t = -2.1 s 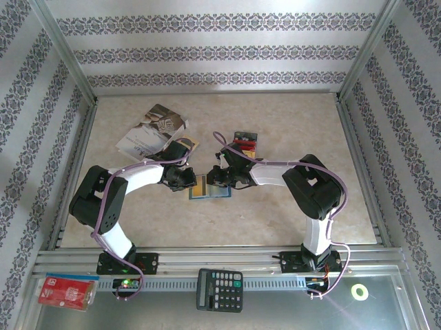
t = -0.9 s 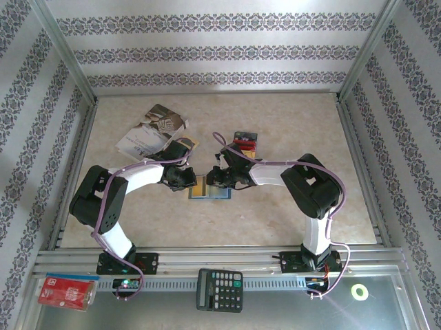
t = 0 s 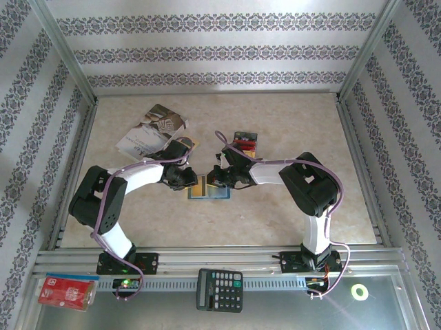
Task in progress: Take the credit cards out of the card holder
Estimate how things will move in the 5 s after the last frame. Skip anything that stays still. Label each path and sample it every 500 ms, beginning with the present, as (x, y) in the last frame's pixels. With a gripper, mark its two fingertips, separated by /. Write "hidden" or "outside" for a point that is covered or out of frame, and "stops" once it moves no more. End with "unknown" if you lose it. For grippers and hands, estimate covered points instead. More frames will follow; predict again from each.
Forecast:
gold card with black stripe: (198, 186) (201, 186) (202, 186) (201, 186) (205, 181) (216, 168) (221, 156) (225, 143) (223, 140) (223, 136) (229, 136)
robot's left gripper: (191, 186)/(195, 184) (193, 182)/(197, 181) (194, 186)/(198, 185) (194, 186)/(198, 185) (193, 185)/(199, 183) (191, 171)/(203, 166) (206, 152)/(215, 147) (217, 140)/(220, 138) (217, 141)/(220, 139) (221, 136)/(221, 136) (213, 137)/(217, 134)
robot's right gripper: (207, 183)/(207, 183) (210, 183)/(210, 183) (209, 183)/(211, 184) (207, 184)/(210, 184) (212, 182)/(213, 182) (222, 166)/(223, 166) (229, 150)/(229, 150) (233, 141)/(233, 141) (231, 137)/(231, 137) stops

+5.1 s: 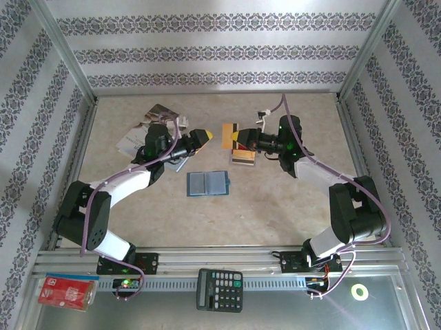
gold card with black stripe: (230, 136) (246, 128) (246, 131) (243, 140) (242, 145) (242, 150) (242, 155) (243, 157) hidden (243, 157) (243, 157)
robot's left gripper: (206, 141)/(212, 136) (171, 151)/(185, 140) (160, 140)/(179, 132) (161, 143)/(179, 135) (160, 144)/(179, 136) (161, 146)/(179, 138) (162, 147)/(180, 139) (158, 149)/(176, 141) (151, 159)/(169, 149) stops
robot's right gripper: (232, 136)/(232, 136) (248, 128)/(248, 128) (250, 131)/(250, 130) (243, 140)/(243, 139) (243, 144)/(244, 144) (245, 149)/(245, 148) (246, 148)/(247, 144) (240, 145)/(245, 140) (217, 164)/(230, 162) (193, 176)/(208, 174) (199, 184)/(213, 182)

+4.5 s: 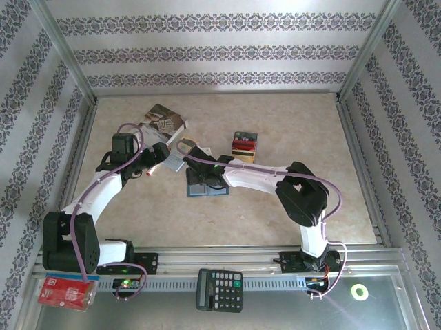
robot's left gripper: (148, 161)/(167, 151) (151, 161)/(168, 150) (155, 159)/(171, 149) (161, 161)/(174, 151) (173, 172)/(180, 166) (190, 185)/(194, 183) (192, 188)/(195, 186) (194, 189)/(197, 187) (207, 184)/(211, 181) (212, 182)/(218, 178) (196, 174)/(206, 169)
robot's right gripper: (193, 176)/(208, 174) (200, 184)/(213, 182) (201, 184)/(212, 182) (207, 183)/(211, 183) (207, 183)/(210, 182) (207, 183)/(210, 182) (206, 183)/(210, 183) (205, 180)/(212, 180) (215, 164)/(225, 166) (226, 164)/(238, 166) (218, 171)/(228, 174)

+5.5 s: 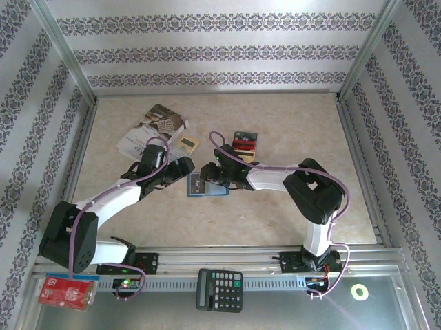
black credit card: (198, 184) (198, 184) (200, 184) (200, 184) (199, 184) (200, 184) (201, 184) (201, 184) (201, 184) (202, 184) (207, 182)
robot's left gripper: (179, 174)/(193, 166) (187, 178)/(193, 174) (190, 180)/(193, 179) (192, 182)/(194, 181) (192, 183)/(194, 182) (192, 182)/(193, 182) (192, 182)/(193, 182) (196, 176)/(197, 175) (195, 181)/(197, 180) (195, 181)/(198, 179) (192, 178)/(201, 173)
robot's right gripper: (202, 175)/(207, 176) (205, 177)/(208, 178) (209, 180)/(212, 181) (207, 180)/(209, 181) (205, 180)/(208, 180) (206, 180)/(209, 181) (209, 180)/(211, 181) (209, 179)/(212, 180) (208, 181)/(211, 183) (208, 182)/(208, 182) (215, 178)/(216, 178)

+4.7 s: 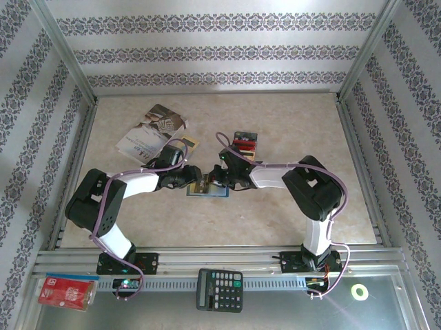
black credit card: (202, 184) (211, 181) (210, 166) (210, 151) (209, 146) (210, 145) (218, 142) (238, 131) (263, 116) (249, 121) (243, 124)
robot's left gripper: (194, 180)/(200, 177) (190, 175)/(201, 169) (197, 165)/(207, 156) (202, 157)/(210, 149) (207, 150)/(208, 148) (208, 146)/(208, 146) (200, 150)/(204, 144) (159, 155)/(172, 145) (150, 157)/(167, 145) (154, 159)/(171, 146) (156, 160)/(171, 147)
robot's right gripper: (209, 181)/(210, 181) (216, 176)/(216, 176) (217, 154)/(217, 155) (217, 145)/(217, 145) (217, 142)/(217, 142) (214, 141)/(214, 143) (216, 143)/(216, 143) (250, 121)/(250, 121) (264, 114)/(264, 114) (251, 118)/(251, 118) (246, 122)/(247, 122)

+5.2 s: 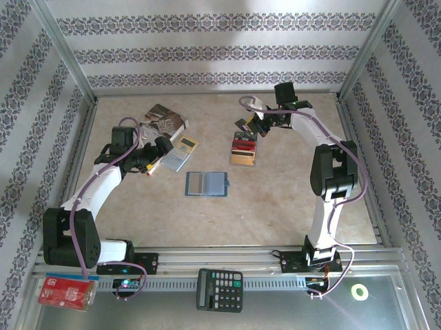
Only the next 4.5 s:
black credit card: (244, 127) (243, 133) (244, 136) stops
robot's left gripper: (156, 160)/(172, 147) (157, 161)/(172, 148) (157, 161)/(172, 148) (157, 161)/(172, 148) (160, 165)/(176, 152) (156, 165)/(171, 151) (153, 169)/(168, 154) (160, 174)/(174, 160) (180, 183)/(188, 177) (192, 186)/(195, 184)
robot's right gripper: (247, 126)/(247, 125) (248, 131)/(248, 131) (247, 134)/(248, 130) (235, 127)/(239, 122) (215, 150)/(223, 148) (198, 180)/(210, 177) (197, 184)/(209, 180) (203, 183)/(211, 181) stops

